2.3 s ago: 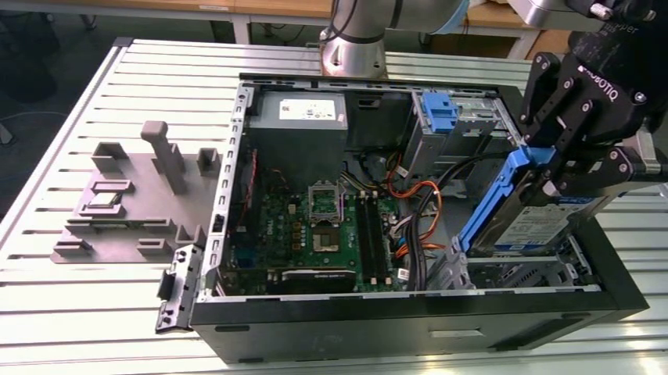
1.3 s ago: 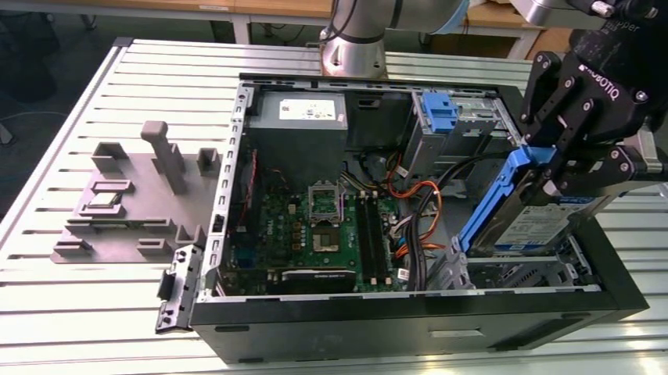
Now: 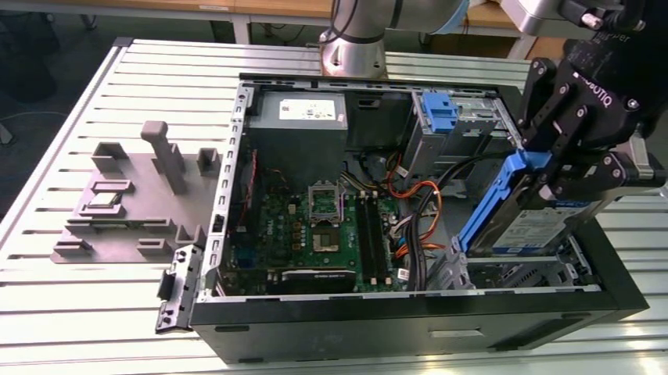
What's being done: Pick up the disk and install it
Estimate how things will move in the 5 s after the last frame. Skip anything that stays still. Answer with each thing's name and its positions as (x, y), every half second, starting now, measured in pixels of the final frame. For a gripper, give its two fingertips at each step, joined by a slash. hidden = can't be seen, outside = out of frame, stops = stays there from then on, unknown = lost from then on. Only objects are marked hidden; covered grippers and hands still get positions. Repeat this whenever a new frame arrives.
hard disk in blue caddy: (539, 207) (537, 209) (536, 210) (535, 212) (534, 214) (534, 216) (533, 217) (532, 218) stops
gripper: (516, 181)/(527, 204) (515, 182)/(526, 205) (514, 184)/(525, 207) (513, 186)/(523, 209) (512, 189)/(522, 212) (511, 191)/(521, 214) (510, 192)/(520, 215) stops

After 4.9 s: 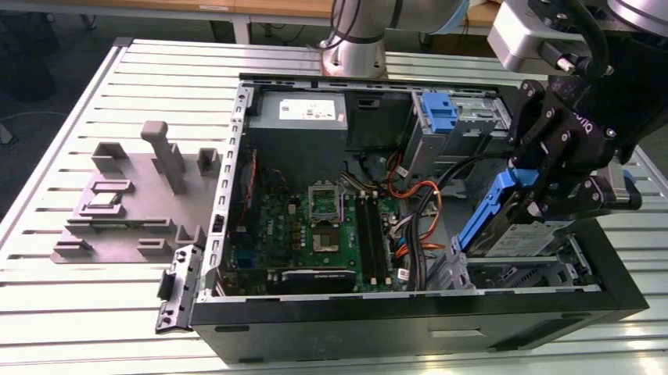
hard disk in blue caddy: (530, 221) (530, 223) (529, 225) (527, 227) (526, 229) (525, 231) (523, 233) (521, 237) (519, 240) (516, 244) (514, 247)
gripper: (508, 196)/(517, 219) (506, 198)/(515, 221) (505, 200)/(514, 223) (505, 204)/(514, 227) (505, 206)/(514, 229) (503, 208)/(512, 231) (500, 211)/(509, 234) (497, 216)/(505, 238) (494, 219)/(502, 242) (491, 222)/(499, 245) (489, 226)/(496, 248)

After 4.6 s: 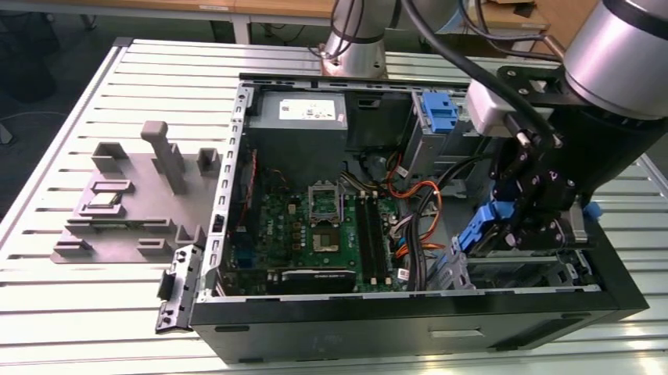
hard disk in blue caddy: (516, 245) (513, 248) (511, 251) (510, 253) (508, 254) (507, 256) (504, 259) (500, 262) (497, 266) (494, 269) (494, 270)
gripper: (491, 223)/(499, 246) (488, 227)/(496, 249) (486, 230)/(493, 252) (484, 232)/(491, 254) (482, 234)/(490, 256) (482, 234)/(489, 256) (482, 234)/(489, 256) (481, 232)/(490, 258) (481, 229)/(491, 261) (481, 232)/(490, 258) (485, 240)/(488, 248)

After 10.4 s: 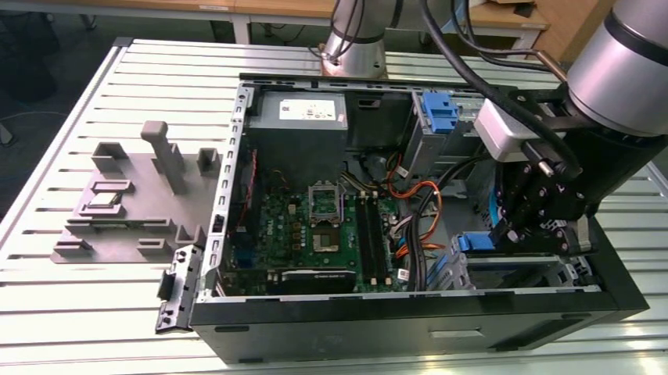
gripper: (499, 240)/(499, 240) (502, 241)/(502, 241) (504, 241)/(504, 241) (503, 241)/(503, 241) (503, 241)/(503, 241) (504, 240)/(504, 240) (506, 238)/(506, 238) (508, 238)/(508, 238) (510, 237)/(510, 237) stops

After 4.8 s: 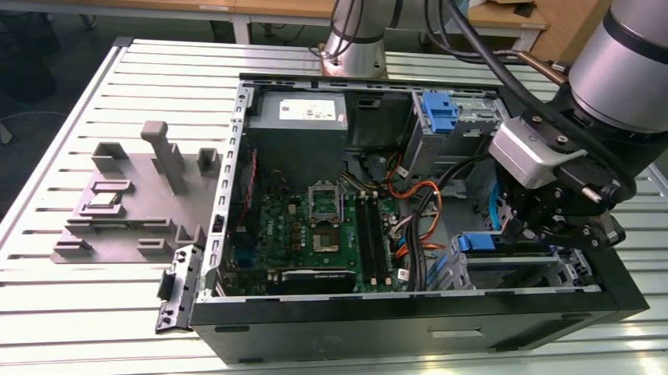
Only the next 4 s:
gripper: (512, 236)/(512, 237) (517, 235)/(517, 235) (521, 233)/(521, 233) (524, 231)/(525, 231) (526, 231)/(526, 231) (526, 231)/(526, 231) (526, 231)/(526, 231) (526, 231)/(526, 231) (530, 227)/(530, 227)

